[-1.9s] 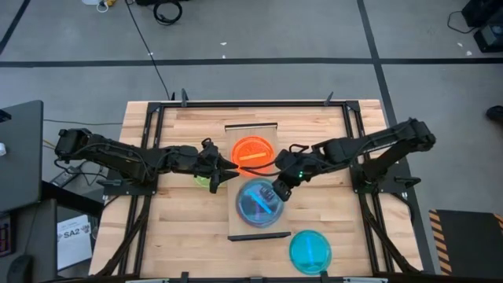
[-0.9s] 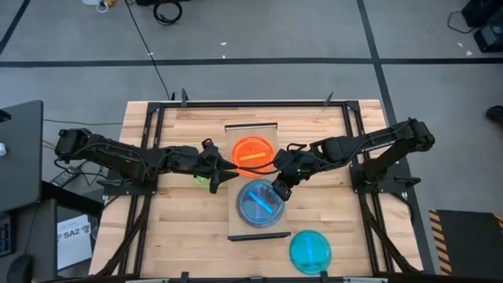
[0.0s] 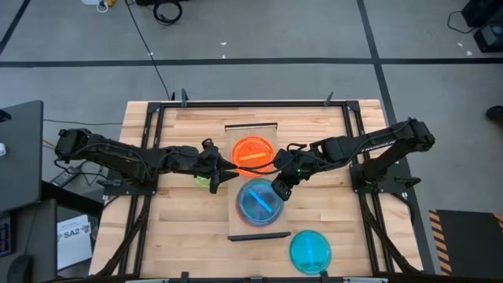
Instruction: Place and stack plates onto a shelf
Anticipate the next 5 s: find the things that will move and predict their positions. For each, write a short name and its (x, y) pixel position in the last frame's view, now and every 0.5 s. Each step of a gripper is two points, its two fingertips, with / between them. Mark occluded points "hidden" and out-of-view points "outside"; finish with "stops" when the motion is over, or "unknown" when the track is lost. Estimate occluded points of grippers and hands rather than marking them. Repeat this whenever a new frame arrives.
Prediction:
robot's left gripper: (238, 167)/(239, 175) (238, 167)/(239, 174) (238, 162)/(239, 169) (228, 145)/(230, 151) (201, 146)/(206, 151) (190, 151)/(196, 156) (190, 159)/(196, 163) (192, 163)/(198, 165) (193, 164)/(198, 166) stops
robot's right gripper: (272, 186)/(273, 183) (270, 186)/(274, 181) (269, 185)/(273, 179) (271, 189)/(274, 184) (276, 188)/(278, 182) (293, 183)/(294, 175) (295, 199)/(296, 191) (294, 205)/(294, 197) stops

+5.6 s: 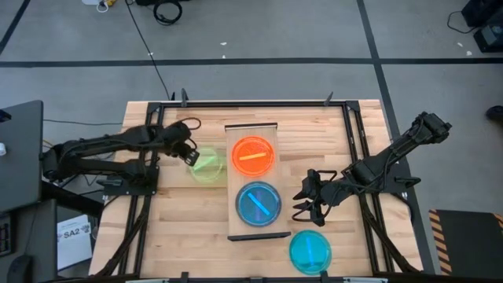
translucent green plate: (207, 165) (204, 145) (215, 140) (239, 149) (252, 156) stops
robot's left gripper: (192, 152)/(192, 152) (186, 133)/(186, 133) (197, 126)/(197, 126) (229, 139)/(229, 139) (239, 143)/(240, 143) (239, 141)/(239, 141) (238, 139)/(239, 140) (237, 138)/(240, 141) (234, 137)/(238, 140) (222, 144)/(225, 150) (228, 174)/(229, 180)
robot's right gripper: (294, 207)/(294, 199) (294, 207)/(294, 199) (294, 207)/(294, 199) (294, 207)/(294, 199) (294, 208)/(294, 201) (294, 208)/(294, 201) (294, 208)/(294, 201) (294, 208)/(294, 201) (297, 215)/(296, 207) (305, 224)/(305, 217) (315, 234)/(314, 226)

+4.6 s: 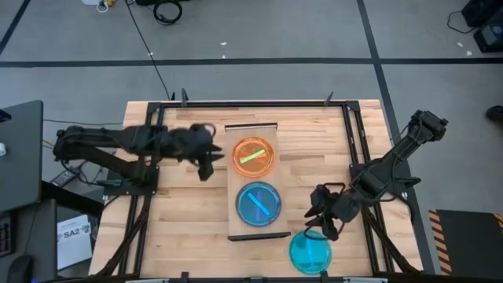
robot's left gripper: (222, 148)/(224, 154) (228, 176)/(229, 183) (228, 180)/(229, 187) stops
robot's right gripper: (306, 224)/(305, 217) (316, 235)/(315, 228) (315, 231)/(315, 224) (310, 226)/(310, 219) (306, 223)/(306, 217) (304, 231)/(303, 224) (304, 235)/(304, 229) (305, 238)/(305, 231) (305, 235)/(305, 232) (307, 236)/(307, 236) (306, 237)/(306, 237)

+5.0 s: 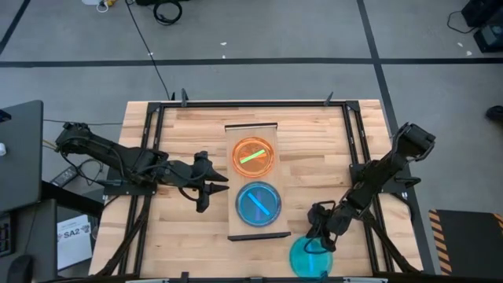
translucent teal plate: (311, 257) (316, 256) (307, 234) (288, 224) (270, 214) (259, 208) (259, 207) (259, 206) (258, 208) stops
robot's right gripper: (306, 237)/(306, 237) (310, 233)/(310, 233) (304, 212)/(304, 212) (290, 181)/(290, 181) (274, 179)/(274, 178) (260, 187)/(260, 187) (262, 186)/(262, 185) (262, 184)/(262, 183) (262, 184)/(262, 182) (263, 191)/(262, 186) (262, 186)/(262, 182)

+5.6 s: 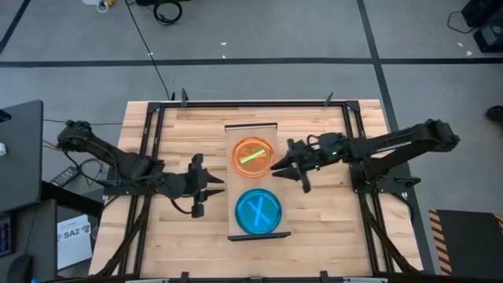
robot's left gripper: (224, 182)/(225, 190) (208, 172)/(208, 180) (203, 165)/(202, 173) (186, 152)/(186, 160) (182, 160)/(181, 167) (194, 166)/(193, 173) stops
robot's right gripper: (271, 175)/(270, 169) (302, 161)/(301, 158) (315, 156)/(315, 155) (321, 157)/(320, 157) (323, 157)/(323, 156) stops

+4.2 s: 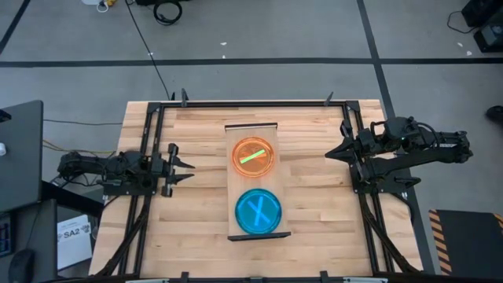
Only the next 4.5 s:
robot's right gripper: (325, 156)/(325, 156) (325, 156)/(324, 156) (325, 157)/(324, 156) (315, 167)/(315, 166) (310, 173)/(310, 173) (318, 172)/(318, 171) (321, 169)/(321, 169) (316, 171)/(316, 171) stops

